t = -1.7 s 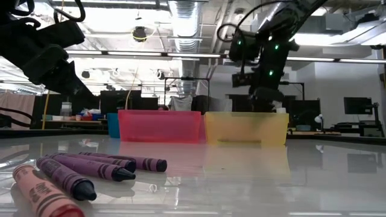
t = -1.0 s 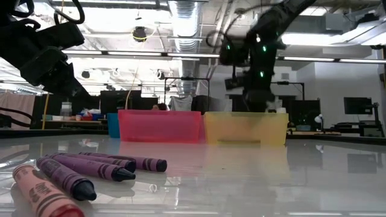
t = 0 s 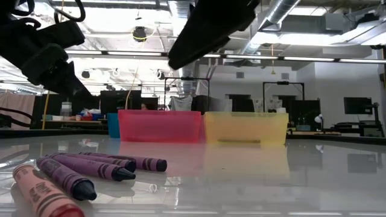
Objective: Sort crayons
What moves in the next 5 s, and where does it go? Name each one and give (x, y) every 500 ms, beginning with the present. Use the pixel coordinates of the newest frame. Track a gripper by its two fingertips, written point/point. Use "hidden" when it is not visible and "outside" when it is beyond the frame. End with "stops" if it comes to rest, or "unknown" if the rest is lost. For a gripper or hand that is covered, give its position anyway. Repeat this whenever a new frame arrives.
purple crayon: (124, 161) (124, 161) (124, 161) (126, 161) (130, 160) (134, 159) (140, 159) (145, 159) (155, 146) (169, 126) (183, 106)
robot's right gripper: (175, 56)/(175, 62) (148, 127)/(150, 126) (146, 149)/(149, 147) (154, 163)/(157, 159) (149, 143)/(153, 141) (133, 126)/(140, 126) (118, 149)/(127, 147) (124, 155)/(133, 152) (147, 166)/(153, 163) (156, 166)/(157, 165) (163, 130)/(163, 130)

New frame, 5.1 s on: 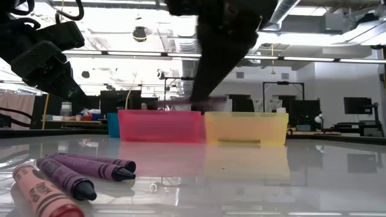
purple crayon: (186, 102) (233, 75) (245, 89) (252, 121) (254, 139) (252, 142) stops
robot's left gripper: (92, 104)/(92, 104) (92, 104)/(91, 105) (90, 106)/(90, 106) (92, 104)/(91, 105) (94, 101)/(95, 102) (94, 101)/(94, 102) (93, 102)/(93, 103) (91, 105)/(91, 105) (94, 102)/(93, 103) (99, 96)/(99, 96) (99, 96)/(100, 94)
robot's right gripper: (175, 119)/(175, 119) (239, 69)/(239, 69) (253, 87)/(253, 87) (245, 117)/(245, 117) (252, 140)/(252, 139) (244, 129)/(245, 128) (205, 68)/(206, 70) (166, 74)/(167, 76) (135, 119)/(139, 120) (146, 125)/(149, 124) (145, 122)/(146, 121)

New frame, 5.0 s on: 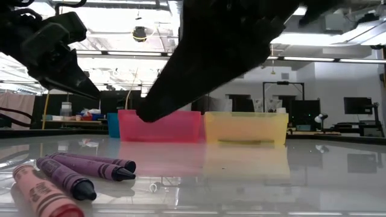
purple crayon: (97, 162) (97, 162) (97, 162) (97, 162) (97, 162) (97, 162) (97, 162) (97, 162) (97, 162) (99, 161) (105, 160)
robot's left gripper: (99, 96)/(100, 94) (99, 96)/(99, 95) (102, 93)/(103, 90) (99, 96)/(99, 92) (94, 99)/(95, 94) (74, 79)/(67, 72) (59, 58)/(52, 47) (45, 56)/(33, 44) (51, 55)/(39, 46) (51, 58)/(39, 49) (51, 59)/(39, 49)
robot's right gripper: (145, 122)/(146, 121) (138, 116)/(141, 115) (147, 119)/(149, 118) (134, 88)/(140, 89) (132, 71)/(140, 74) outside outside (130, 46)/(138, 50) (114, 80)/(134, 86) (99, 139)/(124, 138) (105, 179)/(131, 171)

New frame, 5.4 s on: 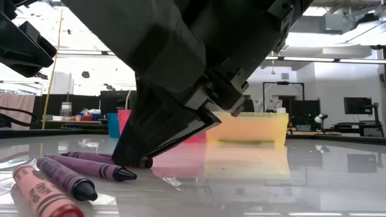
purple crayon: (107, 159) (152, 149) (217, 67) (241, 72) (248, 103) (253, 130) (246, 138) (244, 142) stops
robot's left gripper: (51, 59)/(39, 49) (52, 58)/(41, 49) (56, 58)/(46, 49) (58, 58)/(49, 49) (64, 58)/(56, 50) (65, 63)/(58, 57) (65, 65)/(57, 59) (65, 65)/(57, 59) (64, 66)/(56, 59) (59, 67)/(50, 60) (59, 68)/(50, 61)
robot's right gripper: (126, 181)/(138, 177) (139, 164)/(140, 164) (208, 76)/(209, 76) (259, 54)/(259, 54) (258, 83)/(258, 83) (254, 126)/(254, 126) (251, 137)/(252, 136) (222, 64)/(224, 70) (176, 30)/(181, 44) (82, 95)/(105, 100) (86, 136)/(112, 134)

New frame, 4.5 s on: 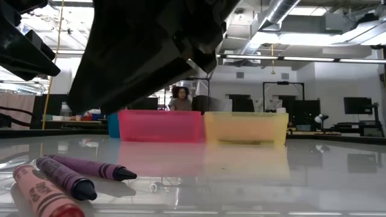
purple crayon: (91, 168) (94, 167) (92, 168) (90, 171) (87, 171) (89, 171) (91, 170) (103, 168) (123, 157) (172, 108) (220, 59)
purple crayon: (66, 178) (66, 178) (59, 179) (43, 182) (42, 183) (42, 183) (43, 183) (48, 182) stops
robot's left gripper: (59, 67)/(50, 60) (59, 68)/(50, 61) (59, 68)/(50, 61) (59, 68)/(50, 61) outside outside outside outside outside outside outside
robot's right gripper: (82, 95)/(105, 100) (86, 136)/(112, 134) (99, 169)/(124, 161) (102, 145)/(125, 139) (59, 110)/(92, 111) (71, 136)/(102, 135) (78, 145)/(108, 142) (85, 187)/(114, 179) (111, 186)/(113, 186) (143, 109)/(143, 109) (214, 51)/(215, 51)

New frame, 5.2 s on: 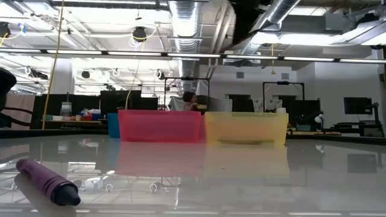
purple crayon: (240, 40) (253, 65) (258, 99) (249, 133) (244, 142) stops
purple crayon: (47, 182) (47, 182) (47, 182) (47, 182) (47, 182) (48, 182) (49, 182) (49, 181) (48, 181) (53, 180) (63, 178)
robot's right gripper: (232, 47)/(232, 47) (258, 52)/(258, 51) (250, 93)/(250, 93) (248, 131)/(249, 131) (235, 123)/(238, 124) (184, 30)/(186, 37) outside outside/(41, 19) (29, 67)/(58, 77) (31, 129)/(62, 131) (24, 197)/(60, 190)

